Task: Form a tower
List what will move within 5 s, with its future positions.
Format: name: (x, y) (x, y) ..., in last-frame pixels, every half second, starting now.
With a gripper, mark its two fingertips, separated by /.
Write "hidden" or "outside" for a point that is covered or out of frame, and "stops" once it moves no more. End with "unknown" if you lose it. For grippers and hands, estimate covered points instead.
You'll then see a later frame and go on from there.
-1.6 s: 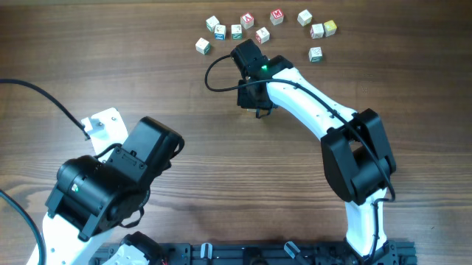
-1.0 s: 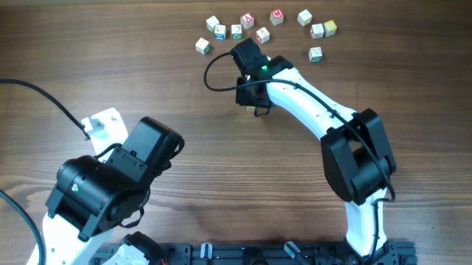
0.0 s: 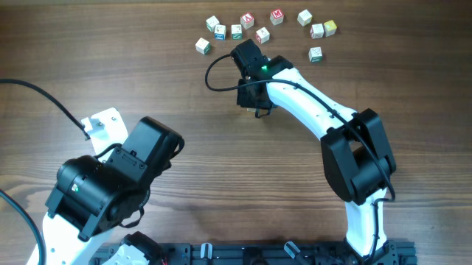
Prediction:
robot's right gripper: (249, 100)/(258, 100) (248, 99)/(259, 100) (245, 99)/(264, 101) (247, 104)/(262, 106) (248, 104)/(260, 105) (237, 105)/(270, 102) (262, 100)/(278, 72) (259, 117)/(264, 86) (253, 80)/(272, 51) (284, 97)/(284, 97) (269, 90)/(270, 90)

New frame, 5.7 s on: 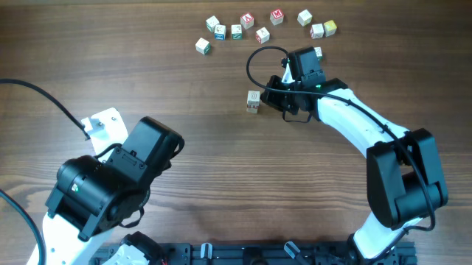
robot's right gripper: (263, 97)/(263, 97) (249, 102)/(277, 106) (260, 109)/(260, 110) (257, 105)/(257, 105) (254, 108)/(255, 108) (256, 106)/(256, 106) (256, 104)/(256, 104) (245, 119)/(274, 115) (259, 12)/outside (254, 74)/(272, 46) (245, 111)/(250, 77)

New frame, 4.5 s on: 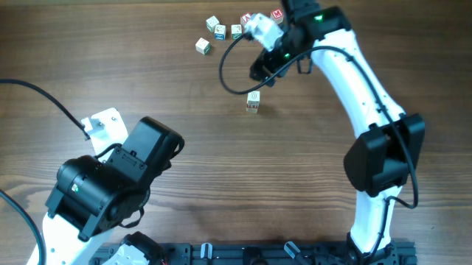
robot's right gripper: (252, 77)/(270, 49) (247, 110)/(252, 76) (251, 115)/(256, 86) (249, 114)/(255, 88) (254, 111)/(257, 98) (255, 109)/(257, 102) (256, 115)/(256, 95) (255, 119)/(256, 90) (253, 110)/(256, 78) (237, 55)/(271, 43) (245, 90)/(280, 93)

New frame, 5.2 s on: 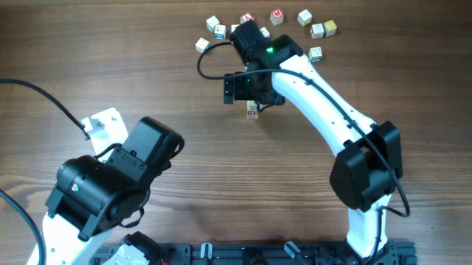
robot's right gripper: (231, 98)/(267, 99) (234, 101)/(269, 101) (239, 105)/(267, 106) (243, 108)/(262, 109) (245, 109)/(261, 109) (246, 109)/(259, 109) (247, 109)/(258, 109) (240, 109)/(266, 109) (243, 82)/(283, 84) (287, 75)/(336, 78) (329, 31)/(385, 25)

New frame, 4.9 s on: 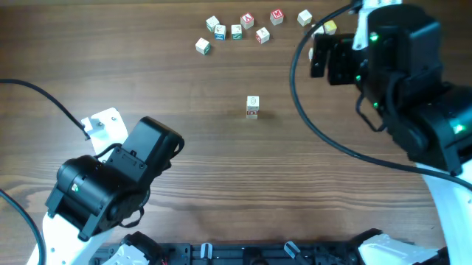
robot's left gripper: (98, 168)/(146, 148) (98, 168)/(146, 148) (99, 168)/(146, 148) (99, 168)/(146, 148) (99, 168)/(146, 148) (99, 168)/(146, 148) (99, 168)/(146, 148) (109, 152)/(155, 133) (114, 174)/(152, 160) (131, 156)/(167, 151) (111, 145)/(151, 138)
robot's right gripper: (316, 37)/(371, 32) (348, 71)/(402, 63) (346, 134)/(393, 122) (338, 134)/(378, 127) (332, 139)/(372, 131) (334, 139)/(376, 131) stops

